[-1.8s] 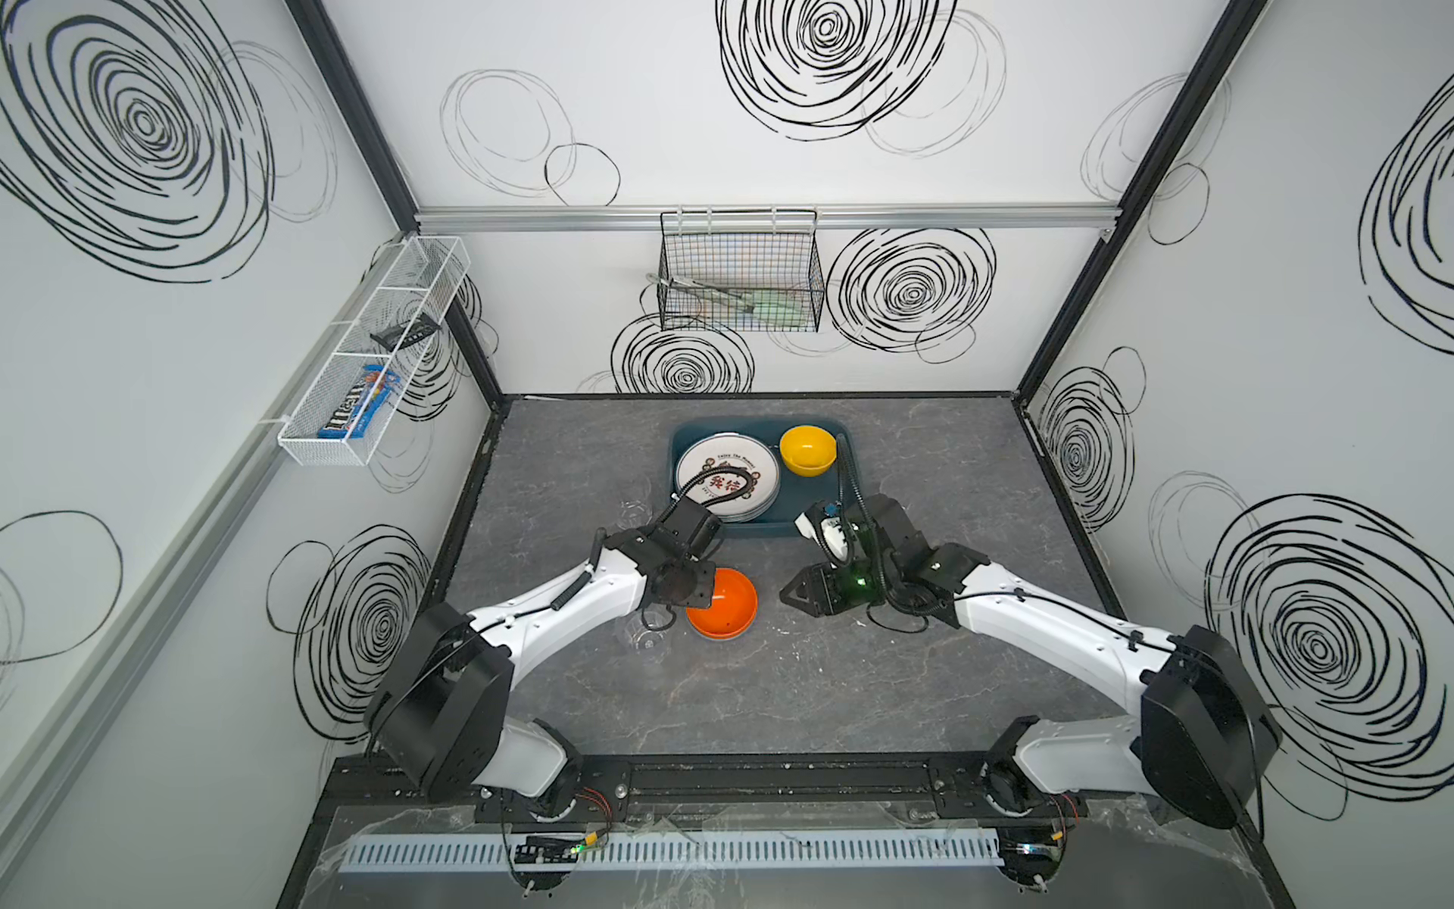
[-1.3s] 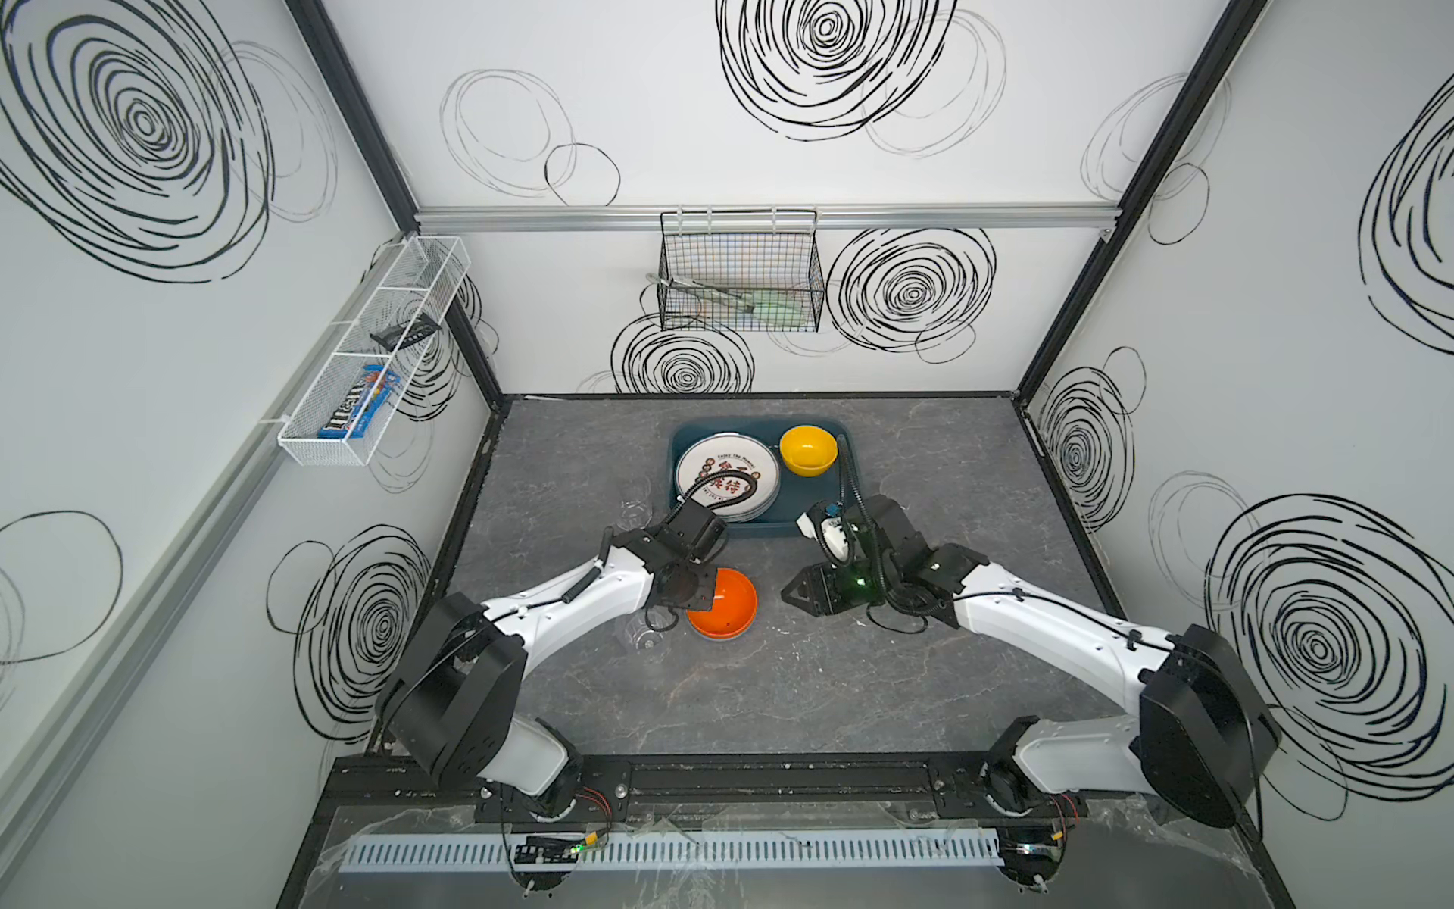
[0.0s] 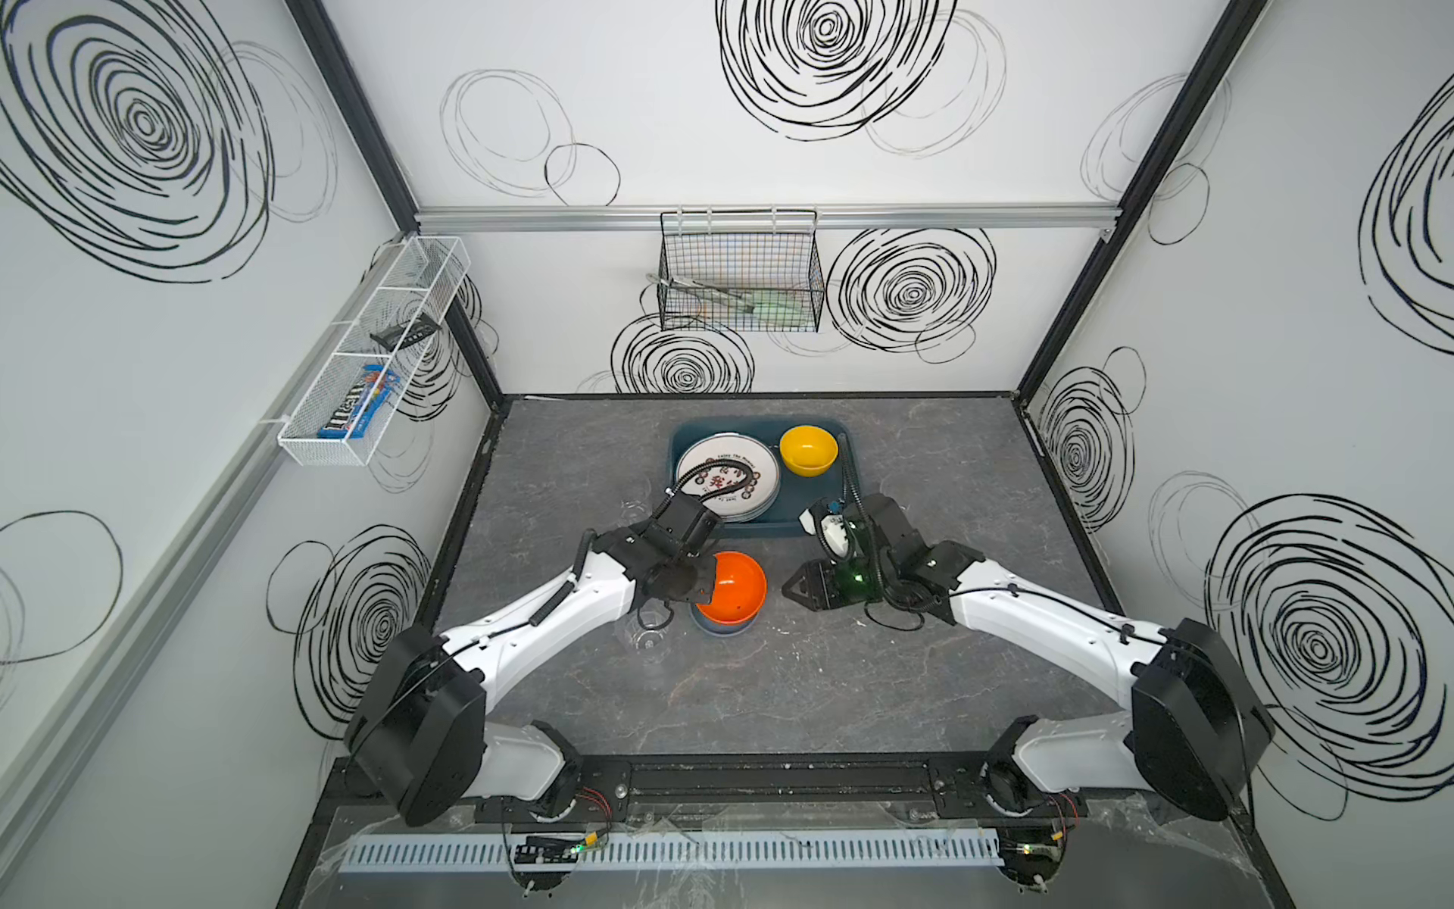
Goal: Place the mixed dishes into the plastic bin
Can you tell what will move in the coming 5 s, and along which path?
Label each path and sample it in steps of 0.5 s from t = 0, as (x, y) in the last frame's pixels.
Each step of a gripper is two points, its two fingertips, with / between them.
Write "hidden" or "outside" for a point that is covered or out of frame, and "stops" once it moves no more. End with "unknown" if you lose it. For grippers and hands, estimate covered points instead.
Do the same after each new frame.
orange bowl: (729, 589) (732, 579) (732, 579) (734, 575) (746, 554) (779, 509) (805, 470) (818, 440) (818, 433) (814, 434) (809, 441)
robot's left gripper: (694, 579)/(696, 579) (694, 573)/(696, 573) (694, 571)/(696, 572) (692, 569)/(702, 569) (670, 556)/(704, 554) (656, 559)/(695, 551) (672, 564)/(709, 554) stops
robot's right gripper: (777, 590)/(793, 586) (757, 566)/(777, 563) (746, 566)/(759, 565) (750, 572)/(753, 571) (759, 546)/(761, 545) (799, 506)/(800, 506) (842, 466)/(843, 466) (847, 436)/(848, 436) stops

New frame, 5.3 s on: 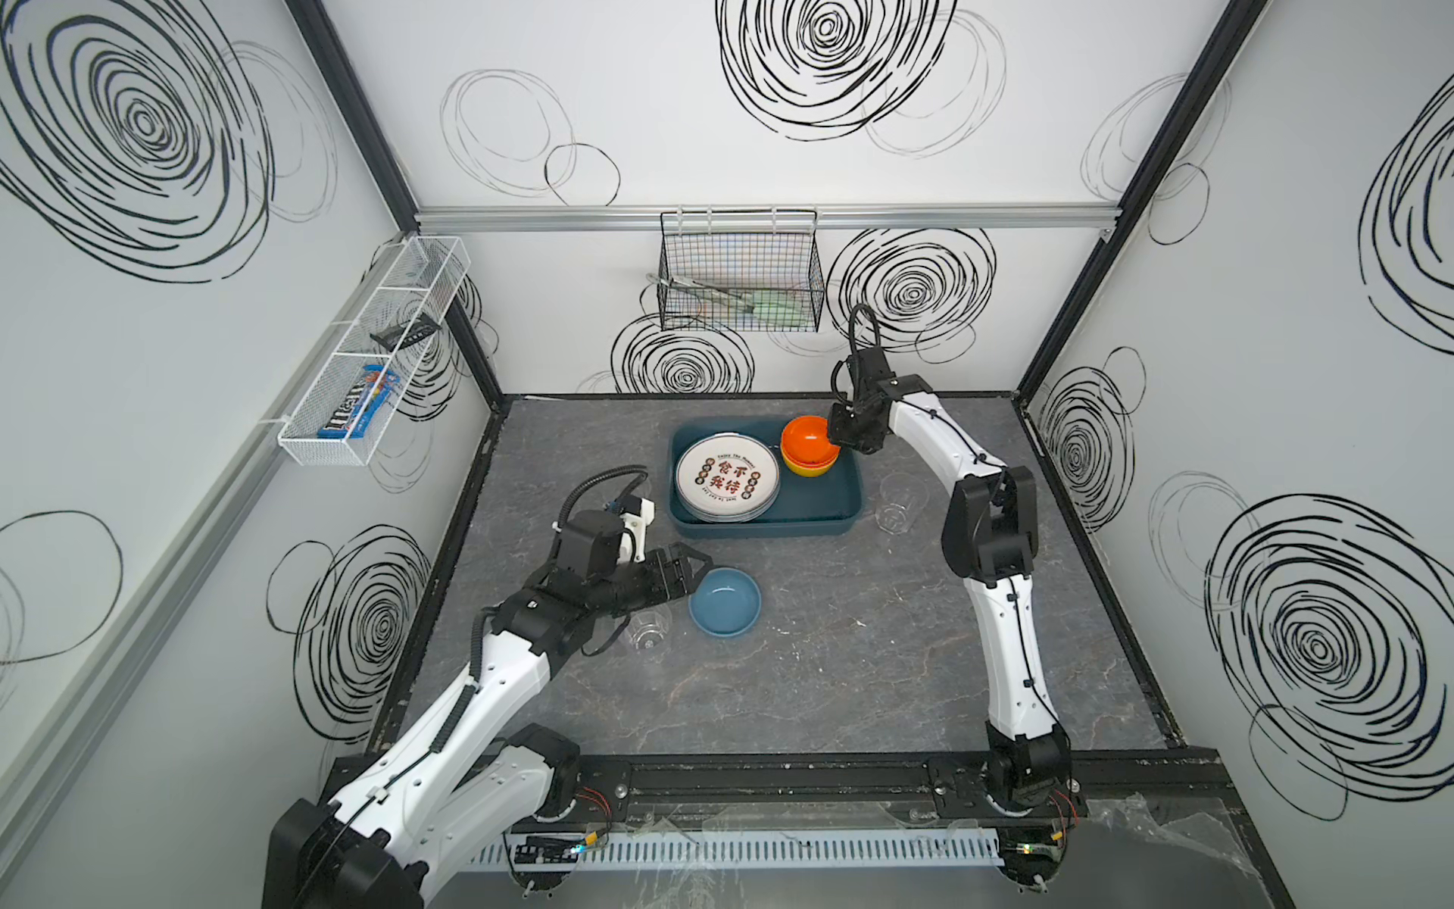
blue bowl: (725, 602) (725, 602) (725, 602) (725, 602) (725, 602) (725, 602) (727, 602) (734, 596) (742, 583) (748, 572) (751, 571)
robot's left gripper: (674, 574)/(711, 562) (672, 575)/(709, 562) (666, 565)/(702, 554) (661, 567)/(701, 560) (674, 572)/(716, 571) (679, 584)/(716, 587) (690, 597)/(712, 600) (700, 602)/(704, 602) (712, 570)/(716, 571) stops
robot's right gripper: (830, 435)/(841, 437) (830, 424)/(846, 428) (828, 447)/(847, 451) (810, 527)/(828, 528) (794, 577)/(810, 572) (790, 589)/(806, 583) (790, 590)/(806, 584) (793, 590)/(810, 585) (795, 574)/(814, 572) (774, 551)/(794, 551) (759, 552)/(770, 552)

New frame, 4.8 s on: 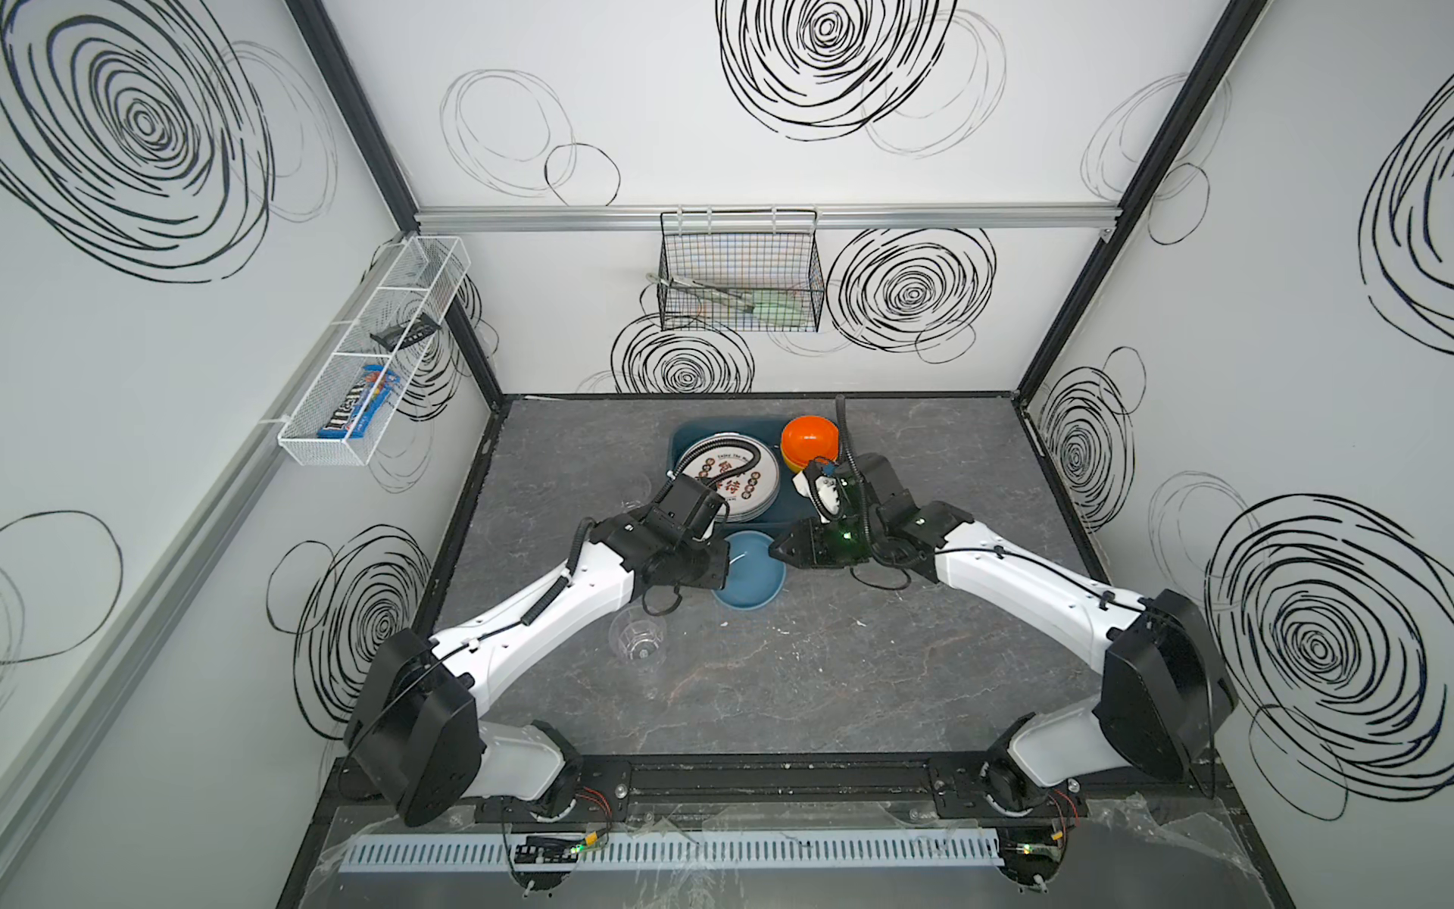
blue bowl: (750, 570) (752, 573) (759, 545) (775, 509) (804, 466) (816, 440) stops
robot's left gripper: (714, 565)/(718, 566) (711, 561)/(719, 562) (686, 543)/(715, 541) (668, 548)/(711, 543) (675, 549)/(718, 542) (680, 545)/(723, 537) (680, 546)/(723, 536) (680, 549)/(722, 539) (677, 551)/(720, 540) (675, 553)/(717, 542) (663, 548)/(705, 535)
robot's right gripper: (763, 551)/(780, 551) (765, 556)/(771, 556) (775, 538)/(778, 538) (797, 502)/(800, 502) (830, 462)/(833, 462) (846, 435)/(849, 435) (844, 427)/(846, 427) (841, 428)/(843, 429) (838, 434)/(840, 435) (833, 432)/(844, 434) (831, 419)/(848, 422)

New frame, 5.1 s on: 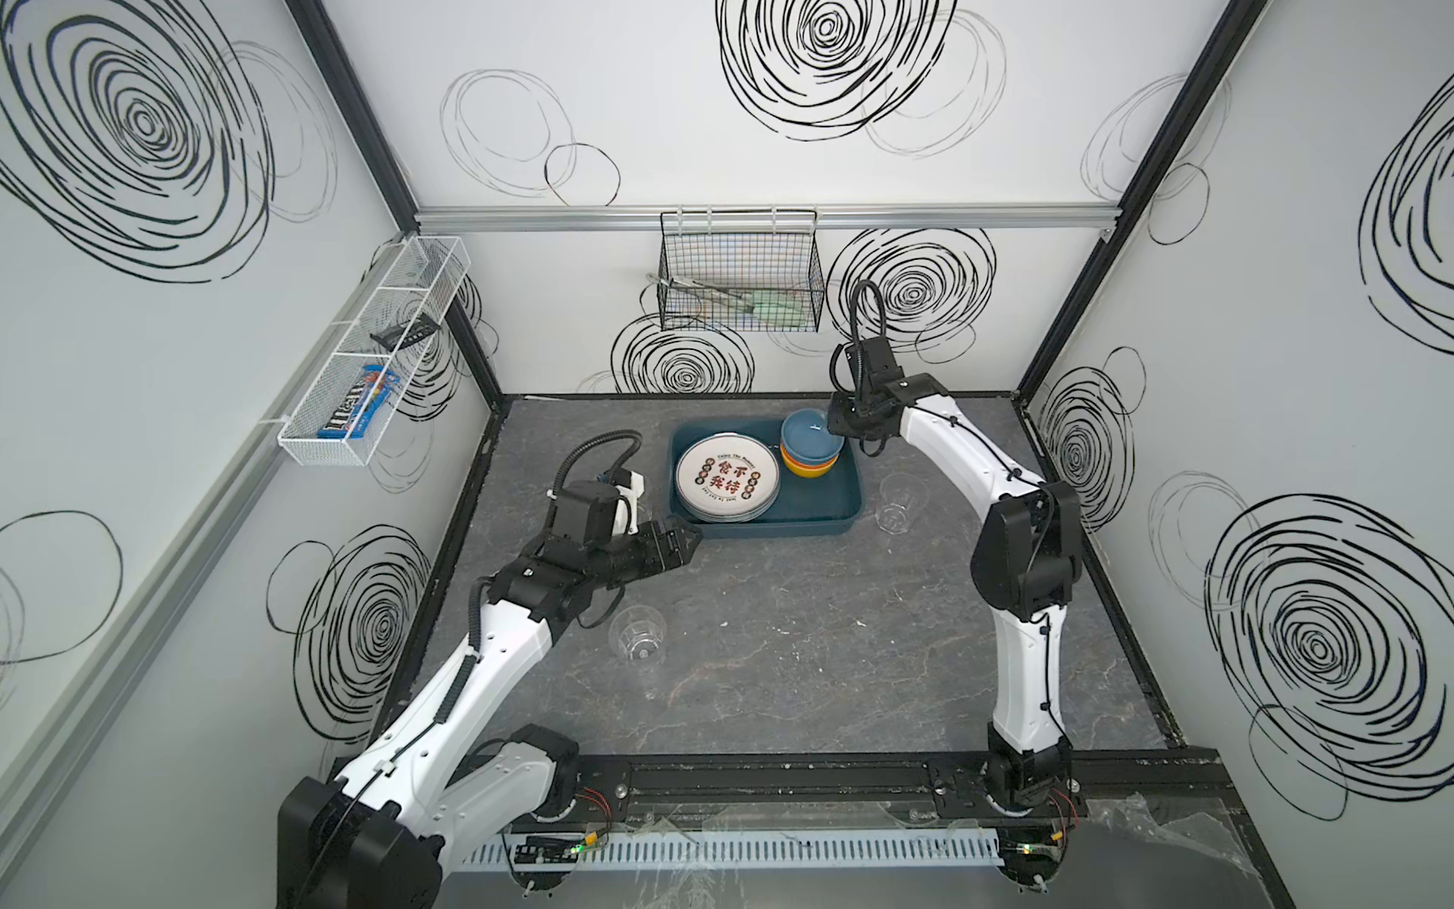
clear drinking glass: (634, 507) (634, 507) (634, 507) (634, 507) (634, 507) (634, 507) (634, 507) (638, 495) (668, 500) (725, 537) (752, 553)
robot's left gripper: (659, 548)/(701, 534) (630, 542)/(669, 524) (609, 527)/(642, 509) (595, 515)/(626, 495) (596, 502)/(621, 485) (602, 504)/(615, 496) (607, 504)/(611, 502) (607, 498)/(611, 496) (639, 505)/(643, 504) (697, 535)/(701, 535) (721, 543)/(724, 543)
robot's right gripper: (832, 417)/(849, 420) (814, 448)/(836, 451) (775, 513)/(796, 510) (761, 554)/(779, 546) (763, 563)/(781, 555) (765, 564)/(783, 556) (766, 563)/(784, 555) (767, 547)/(789, 540) (767, 510)/(792, 506) (758, 508)/(782, 505) (745, 531)/(764, 528)

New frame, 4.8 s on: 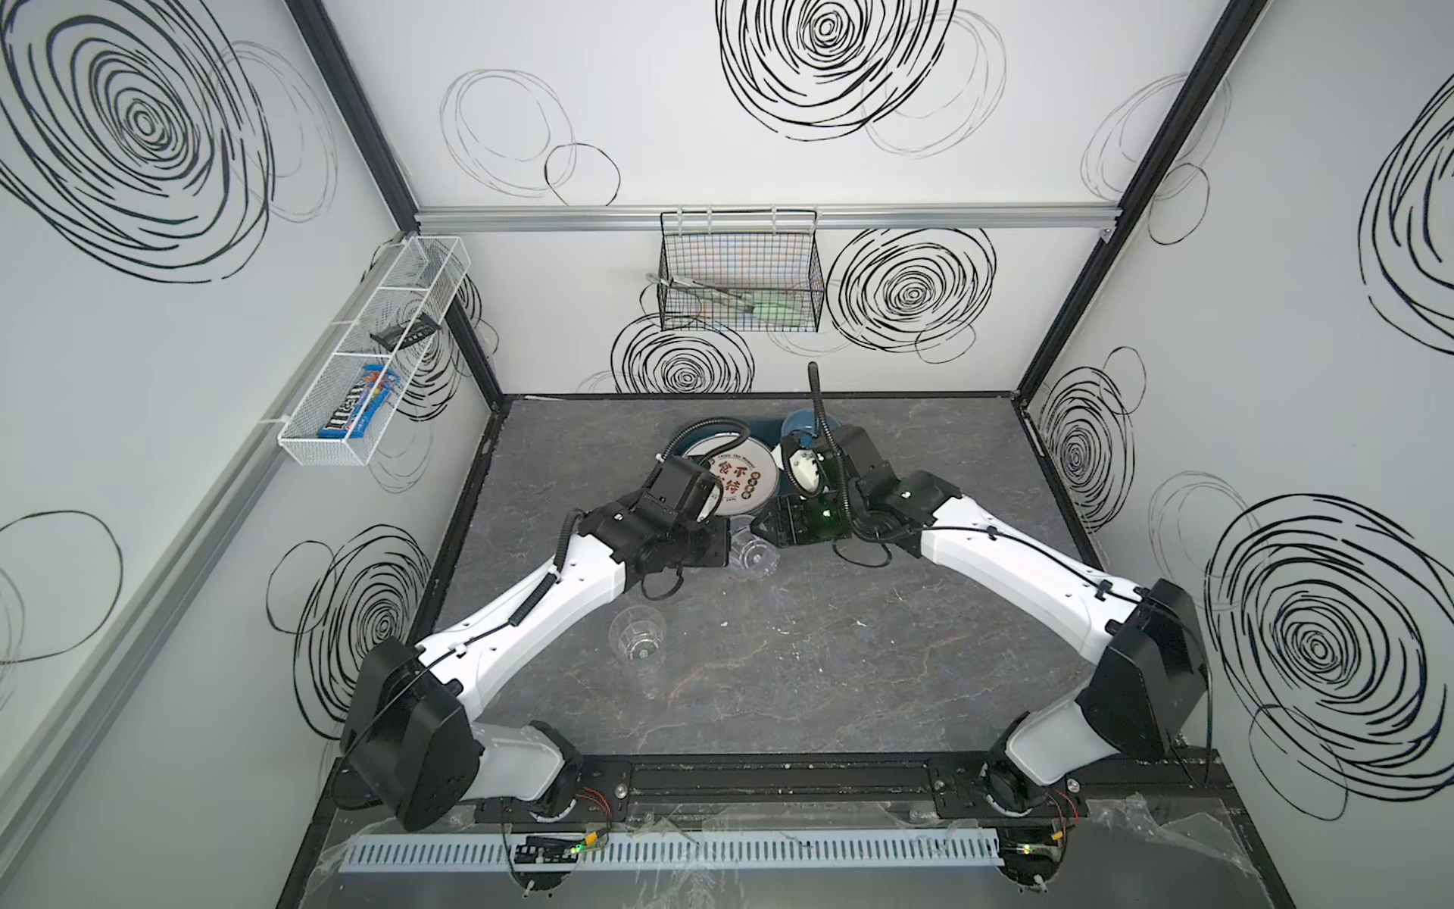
clear drinking glass: (752, 554) (752, 551) (755, 543) (783, 509) (818, 486) (825, 484) (825, 486) (823, 493) stops
robot's left gripper: (718, 541)/(721, 542) (720, 542)/(726, 542) (724, 524)/(742, 524) (706, 520)/(743, 516) (689, 536)/(729, 529) (682, 547)/(721, 539) (678, 551)/(718, 542) (674, 559)/(713, 548) stops
robot's right gripper: (746, 526)/(768, 522) (752, 531)/(764, 529) (774, 521)/(777, 521) (805, 495)/(807, 495) (840, 475)/(843, 475) (852, 467)/(854, 467) (849, 467)/(852, 468) (848, 477)/(850, 477) (845, 484)/(848, 484) stops

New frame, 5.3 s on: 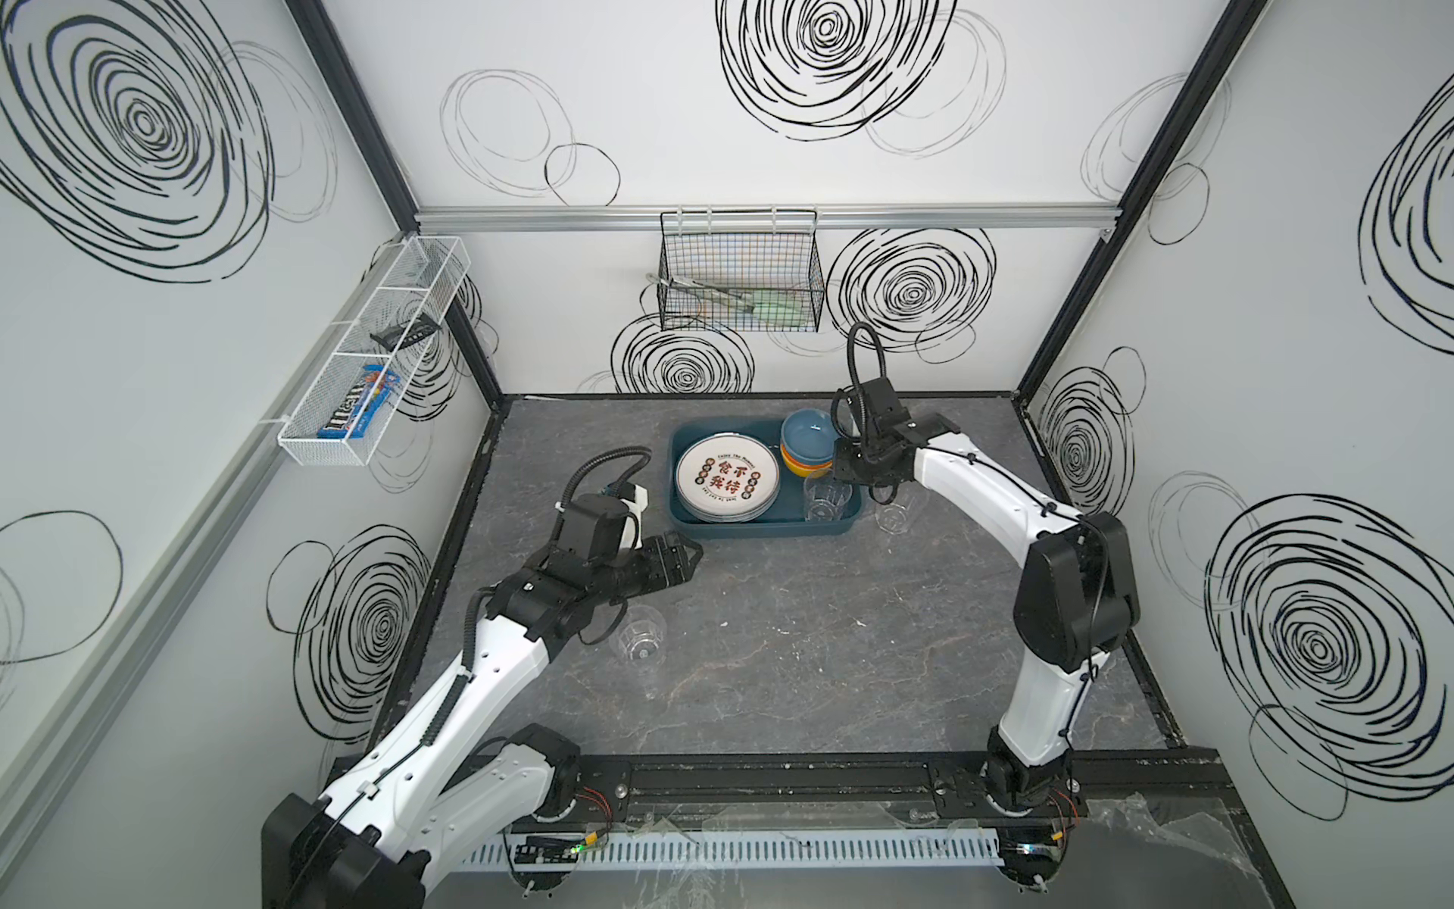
clear drinking glass: (641, 636) (641, 636) (641, 636) (642, 636) (649, 634) (665, 615) (700, 577) (734, 554) (753, 544) stops
robot's left gripper: (662, 563)/(701, 551) (627, 580)/(666, 564) (592, 617)/(626, 598) (600, 652)/(621, 639) (617, 646)/(620, 644) (634, 627)/(637, 625) (668, 588)/(671, 586) (702, 555)/(705, 554) (720, 544)/(723, 544) (727, 540)/(730, 539) (729, 530)/(737, 528)
robot's right gripper: (834, 466)/(854, 469) (805, 497)/(826, 496) (762, 563)/(777, 554) (763, 570)/(779, 561) (766, 571)/(782, 562) (775, 561)/(791, 553) (803, 533)/(822, 530) (787, 503)/(808, 501) (756, 507)/(775, 504) (752, 517)/(767, 515) (768, 517)/(771, 517)

